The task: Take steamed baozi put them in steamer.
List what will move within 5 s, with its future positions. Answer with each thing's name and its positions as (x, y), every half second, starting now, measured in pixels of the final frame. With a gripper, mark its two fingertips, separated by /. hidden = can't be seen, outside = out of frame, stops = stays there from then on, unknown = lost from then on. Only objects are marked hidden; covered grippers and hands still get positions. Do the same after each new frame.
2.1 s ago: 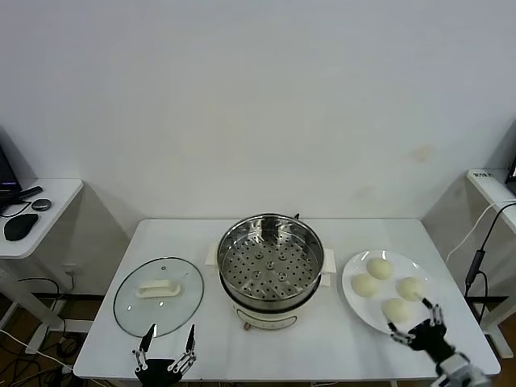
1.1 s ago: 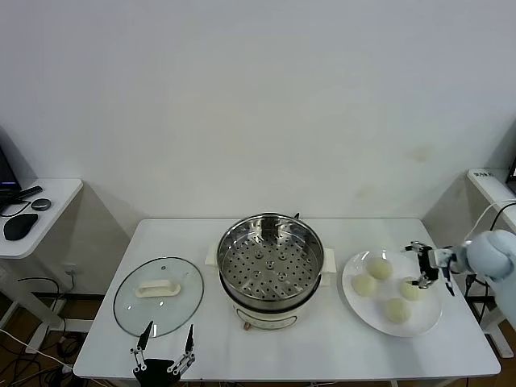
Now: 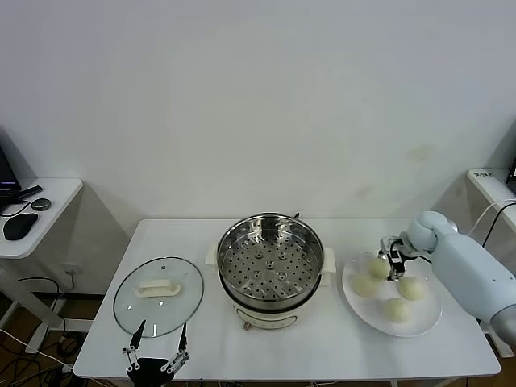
white steamed baozi: (380, 268) (380, 267) (372, 224) (305, 213) (268, 233) (267, 242) stops
robot's left gripper: (144, 321)/(184, 324) (144, 320)/(184, 323) (142, 313)/(182, 317) (135, 308)/(175, 311) (123, 307)/(165, 309) (118, 306)/(160, 307) (116, 306)/(159, 307) (115, 305)/(158, 305) (112, 306)/(154, 305) (106, 309)/(149, 308) (102, 310)/(144, 309)
robot's right gripper: (378, 258)/(384, 279) (379, 257)/(383, 273) (370, 212)/(374, 226) (287, 204)/(297, 218) (257, 236)/(271, 243) (261, 240)/(277, 244) (255, 235)/(282, 241) (282, 211)/(308, 230) (359, 231)/(373, 260) (384, 265)/(393, 294) (369, 269)/(378, 296)

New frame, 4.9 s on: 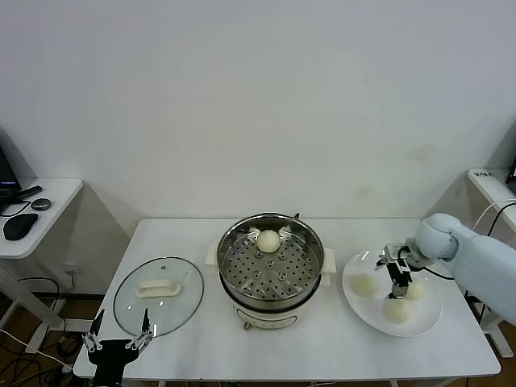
white steamed baozi: (364, 285) (364, 285) (362, 283) (358, 255) (340, 234) (270, 237) (259, 245) (249, 253) (240, 260) stops
robot's left gripper: (103, 310)/(146, 309) (102, 310)/(144, 309) (100, 310)/(143, 309) (101, 308)/(143, 307) (104, 301)/(146, 301) (104, 296)/(146, 296) (101, 297)/(142, 297) (101, 298)/(142, 297) (104, 295)/(145, 296) (105, 296)/(146, 297) (104, 299)/(145, 300)
robot's right gripper: (373, 270)/(382, 297) (360, 269)/(368, 295) (358, 273)/(363, 292) (367, 263)/(372, 280) (327, 218)/(332, 237) (264, 231)/(267, 251) (240, 249)/(242, 268) (239, 244)/(241, 272) (293, 229)/(303, 258) (382, 256)/(393, 287) (411, 291)/(424, 322)

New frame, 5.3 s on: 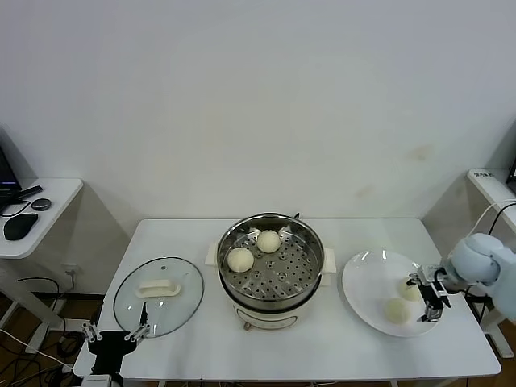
white steamed baozi: (396, 310) (396, 308) (394, 298) (377, 268) (317, 227) (272, 256) (271, 274) (271, 285) stops
robot's left gripper: (102, 302)/(143, 303) (101, 302)/(142, 302) (99, 299)/(140, 300) (100, 294)/(141, 295) (96, 289)/(138, 290) (86, 292)/(130, 292) (84, 295)/(127, 294) (84, 293)/(128, 292) (90, 288)/(133, 288) (93, 289)/(135, 289) (90, 291)/(132, 291)
robot's right gripper: (404, 290)/(415, 320) (392, 293)/(401, 321) (392, 295)/(397, 314) (376, 253)/(380, 267) (301, 220)/(309, 234) (263, 258)/(278, 267) (263, 281)/(282, 285) (261, 259)/(293, 268) (314, 226)/(336, 252) (383, 243)/(395, 273) (411, 259)/(420, 287)

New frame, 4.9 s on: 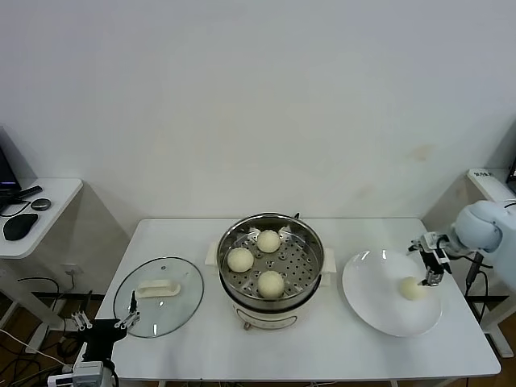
white steamed baozi: (411, 289) (411, 289) (411, 288) (411, 284) (377, 231) (304, 226) (298, 247) (295, 260) stops
robot's right gripper: (408, 256)/(418, 285) (411, 269)/(419, 296) (408, 277)/(412, 297) (409, 277)/(411, 287) (370, 223)/(372, 234) (302, 222)/(304, 234) (294, 248)/(296, 260) (293, 248)/(296, 270) (295, 234)/(297, 265) (303, 197)/(290, 229) (350, 205)/(318, 224)

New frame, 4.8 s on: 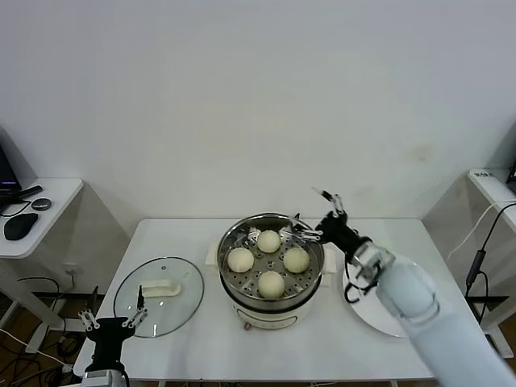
glass lid with white handle: (158, 297) (158, 297) (158, 297) (158, 297) (158, 297) (158, 297) (154, 295) (151, 285) (158, 262) (185, 253) (225, 252)
robot's left gripper: (96, 287)/(139, 286) (98, 288)/(138, 293) (128, 286)/(144, 303) (143, 274)/(148, 292) (149, 265)/(152, 282) (154, 265)/(156, 277) (152, 270)/(153, 273) (136, 263)/(137, 265) (125, 230)/(127, 233) (189, 209)/(190, 212) (244, 210)/(245, 213)
robot's right gripper: (319, 186)/(293, 212) (392, 245)/(356, 255) (453, 283)/(411, 282) (478, 296)/(432, 292) (480, 302)/(434, 297) (475, 305)/(430, 301) (461, 305)/(417, 302) (440, 307)/(399, 308) (413, 312)/(377, 317) (396, 318)/(361, 323) (389, 319)/(355, 325)

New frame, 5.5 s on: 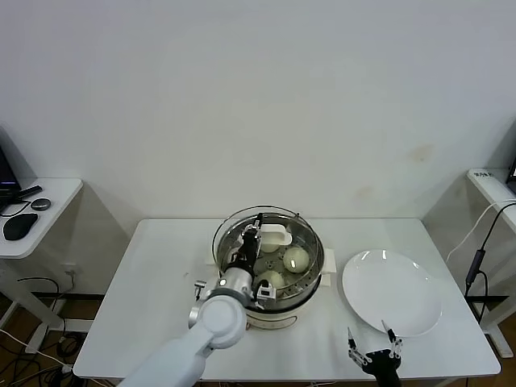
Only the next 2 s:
robot's left gripper: (261, 215)/(261, 218) (266, 221)/(266, 224) (268, 224)/(268, 227) (263, 220)/(266, 234) (239, 231)/(265, 256)

